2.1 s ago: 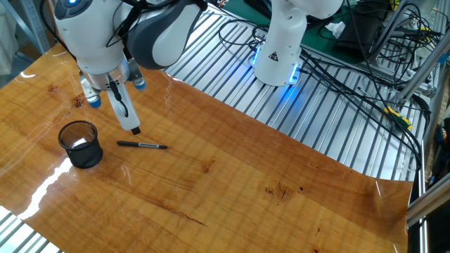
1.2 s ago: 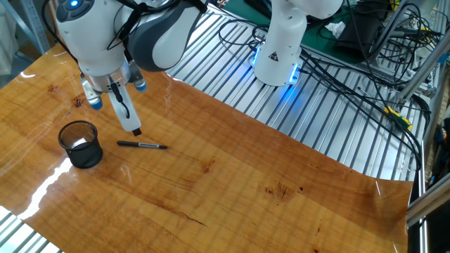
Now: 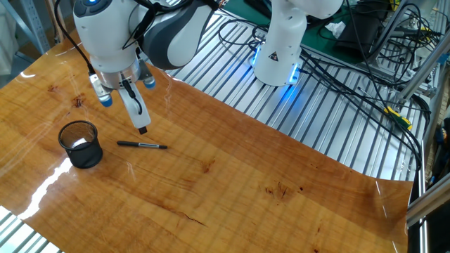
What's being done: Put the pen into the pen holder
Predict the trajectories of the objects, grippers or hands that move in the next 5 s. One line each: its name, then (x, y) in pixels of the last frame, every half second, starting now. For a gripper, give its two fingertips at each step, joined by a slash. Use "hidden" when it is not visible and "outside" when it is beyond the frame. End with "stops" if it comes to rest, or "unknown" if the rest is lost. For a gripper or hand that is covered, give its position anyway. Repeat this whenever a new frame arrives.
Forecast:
gripper: (131, 108)/(143, 131) (131, 109)/(143, 131) (131, 109)/(143, 131) (131, 109)/(143, 131) (137, 120)/(137, 120) (138, 123)/(138, 123) (140, 131)/(140, 131) (137, 135)/(137, 135) (129, 143)/(129, 143) stops

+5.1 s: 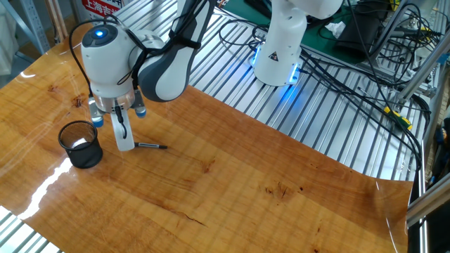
gripper: (126, 144)/(126, 144) (126, 144)/(126, 144) (126, 144)/(126, 144) (124, 135)/(129, 153) (125, 135)/(127, 158) stops

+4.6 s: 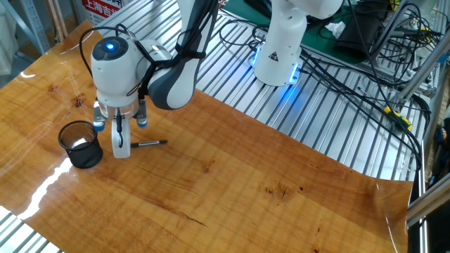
black pen: (142, 144) (142, 145) (142, 145) (143, 137) (143, 122) (139, 112) (132, 107) (119, 105) (108, 104) (97, 105) (89, 105)
gripper: (126, 136)/(126, 160) (126, 136)/(126, 160) (126, 147)/(126, 148) (128, 141)/(128, 142) (129, 131)/(129, 133) (124, 114)/(124, 115) (116, 109)/(116, 111) (99, 104)/(99, 106) (81, 105)/(81, 106) (77, 105)/(77, 106) (66, 102)/(66, 104)

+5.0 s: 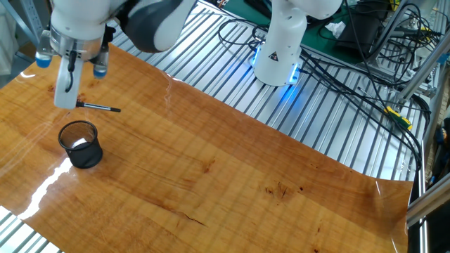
black pen: (89, 105) (84, 105) (77, 105) (75, 105) (71, 108) (67, 110) (64, 112) (63, 114) (62, 116) (61, 118) (59, 120)
gripper: (67, 102)/(66, 104) (63, 101)/(63, 103) (55, 101)/(55, 102) (54, 101)/(54, 103) (51, 103)/(51, 104) (45, 106)/(45, 107) (42, 108)/(42, 109) (41, 108)/(41, 109) (40, 108)/(40, 110) (39, 113)/(39, 114) (39, 115)/(39, 116)

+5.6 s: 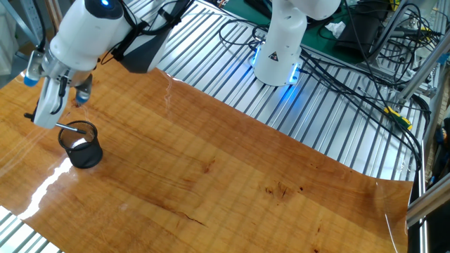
black pen: (56, 124) (56, 127) (56, 127) (56, 127) (64, 135) (72, 142) (77, 146) stops
gripper: (34, 119)/(34, 120) (34, 122)/(34, 123) (35, 122)/(35, 123) (35, 122)/(35, 123) (36, 122)/(35, 123) (36, 122)/(35, 123) (36, 122)/(35, 123) (37, 114)/(33, 132) (50, 107)/(47, 135) (62, 104)/(65, 133) (63, 104)/(66, 132)

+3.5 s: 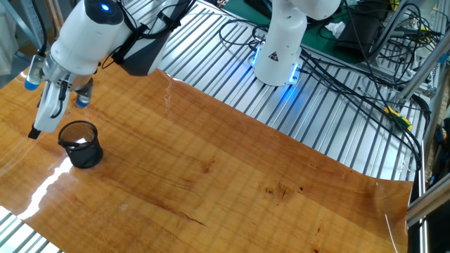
gripper: (38, 113)/(32, 133) (51, 107)/(48, 135) (62, 104)/(65, 133) (63, 104)/(66, 132) (63, 104)/(66, 132) (84, 108)/(84, 115) (110, 112)/(110, 112) (141, 117)/(141, 117) (145, 116)/(145, 116) (148, 114)/(148, 114) (150, 112)/(150, 112)

